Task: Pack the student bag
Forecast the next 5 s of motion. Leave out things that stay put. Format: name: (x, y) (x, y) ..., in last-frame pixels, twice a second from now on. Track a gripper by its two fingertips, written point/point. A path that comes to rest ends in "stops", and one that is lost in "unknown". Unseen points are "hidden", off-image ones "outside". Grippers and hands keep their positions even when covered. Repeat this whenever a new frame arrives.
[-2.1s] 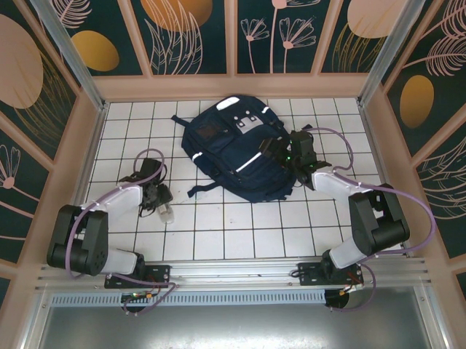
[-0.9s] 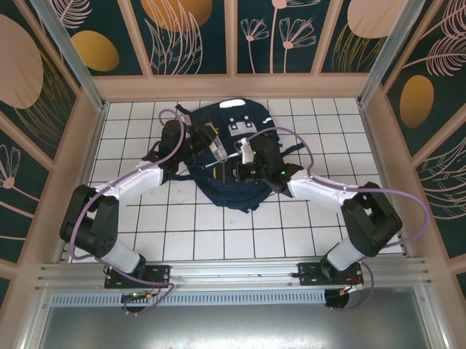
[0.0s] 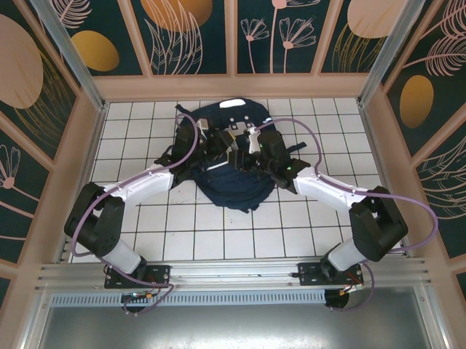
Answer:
navy blue backpack: (231, 153) (231, 153) (231, 153) (231, 153) (232, 153) (237, 152) (241, 153) (242, 153) stops
small clear plastic case: (231, 145) (235, 142) (296, 150) (301, 154) (294, 158) (272, 162) (260, 158) (257, 156) (258, 156) hidden hidden
left gripper: (228, 132)/(233, 141) (233, 120)/(238, 129) (249, 145)/(249, 161) (247, 168)/(241, 180) (246, 172)/(240, 180) (255, 160)/(252, 165) (261, 151)/(259, 157) (261, 141)/(260, 147) (267, 137)/(267, 143) (224, 126)/(227, 137) (221, 143)/(224, 152)
right gripper: (229, 164)/(229, 153) (237, 161)/(238, 152) (289, 160)/(297, 152) (295, 163)/(303, 156) (289, 166)/(297, 158) (269, 171)/(275, 162) (260, 164)/(265, 155) (256, 157)/(263, 147) (264, 155)/(274, 142) (246, 177)/(255, 164) (270, 164)/(277, 154)

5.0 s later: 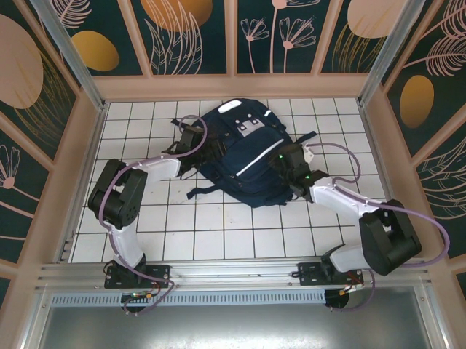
navy blue backpack: (245, 152) (248, 150) (250, 149) (250, 148) (250, 148) (250, 147) (250, 146) (244, 144) (234, 141) stops
left gripper: (221, 143)/(224, 152) (234, 157)/(236, 164) (241, 165)/(244, 171) (242, 164)/(245, 170) (242, 165)/(244, 170) (237, 162)/(240, 168) (230, 154)/(232, 160) (224, 149)/(227, 155) (221, 146)/(224, 152) (219, 148)/(222, 154) (218, 151)/(221, 157)
right gripper: (270, 164)/(277, 154) (274, 144)/(278, 138) (270, 146)/(273, 141) (254, 180)/(258, 172) (248, 177)/(251, 170) (249, 176)/(250, 169) (264, 182)/(264, 174) (255, 183)/(254, 175) (230, 181)/(227, 173) (229, 182)/(226, 174) (233, 184)/(230, 174)

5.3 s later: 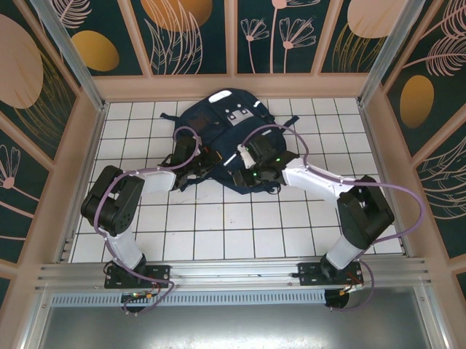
navy blue backpack: (232, 140) (232, 140) (232, 141) (233, 142) (234, 146) (233, 146) (225, 144) (217, 142) (212, 140) stops
left gripper: (218, 153)/(221, 159) (216, 153)/(219, 158) (216, 153)/(219, 158) (218, 155)/(221, 160) (217, 156)/(220, 161) (213, 153)/(214, 159) (206, 145)/(208, 152) (199, 138)/(203, 144) (193, 134)/(197, 140) (187, 134)/(192, 143) (181, 134)/(186, 145)
right gripper: (236, 185)/(233, 174) (231, 187)/(229, 178) (229, 188)/(227, 180) (243, 186)/(241, 178) (275, 169)/(273, 161) (280, 164)/(275, 158) (260, 170)/(254, 163) (239, 176)/(233, 168) (231, 177)/(225, 169) (244, 173)/(237, 164) (256, 170)/(249, 159)

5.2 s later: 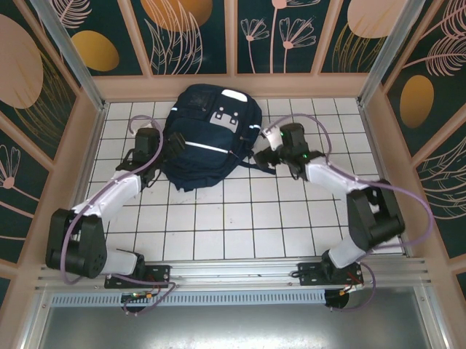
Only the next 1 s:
left gripper: (179, 135)/(184, 145) (144, 153)/(164, 152) (108, 172)/(143, 158)
right gripper: (261, 168)/(254, 156) (289, 163)/(303, 161) (316, 157)/(352, 167)

